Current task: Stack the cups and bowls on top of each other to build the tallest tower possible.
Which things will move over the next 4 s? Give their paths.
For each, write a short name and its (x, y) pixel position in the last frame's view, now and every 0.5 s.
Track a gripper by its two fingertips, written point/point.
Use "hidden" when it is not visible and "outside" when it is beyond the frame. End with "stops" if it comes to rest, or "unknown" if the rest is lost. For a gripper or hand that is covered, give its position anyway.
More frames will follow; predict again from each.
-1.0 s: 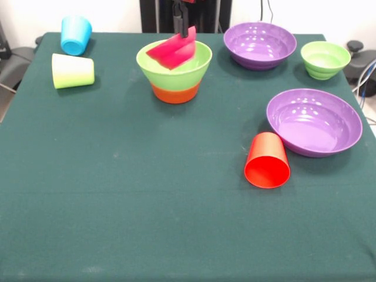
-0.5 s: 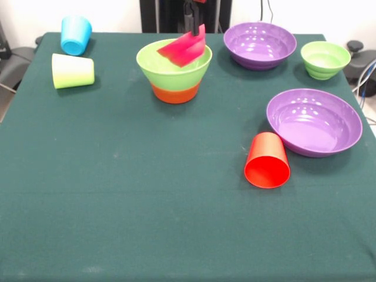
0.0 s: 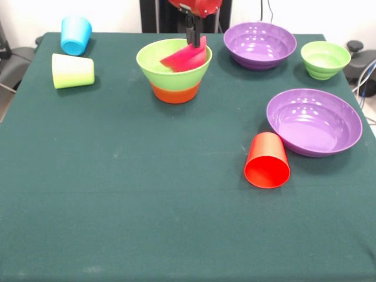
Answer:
small pink bowl: (186, 58) (179, 54) (167, 47) (155, 43) (152, 43) (151, 43) (152, 43) (155, 44) (156, 44)
large green bowl: (175, 65) (174, 60) (170, 53) (164, 49) (160, 44) (158, 44) (159, 47) (164, 54) (170, 60)
orange bowl: (175, 88) (175, 81) (172, 73) (168, 68) (165, 63) (164, 63) (165, 66) (168, 74) (172, 83)
black robot gripper: (196, 48)/(190, 45) (192, 44)/(186, 42) (179, 38)/(174, 36) (165, 37)/(162, 34) (162, 39)/(158, 36) (161, 39)/(157, 36) (162, 39)/(158, 36) (164, 40)/(159, 36) (164, 42)/(160, 38)

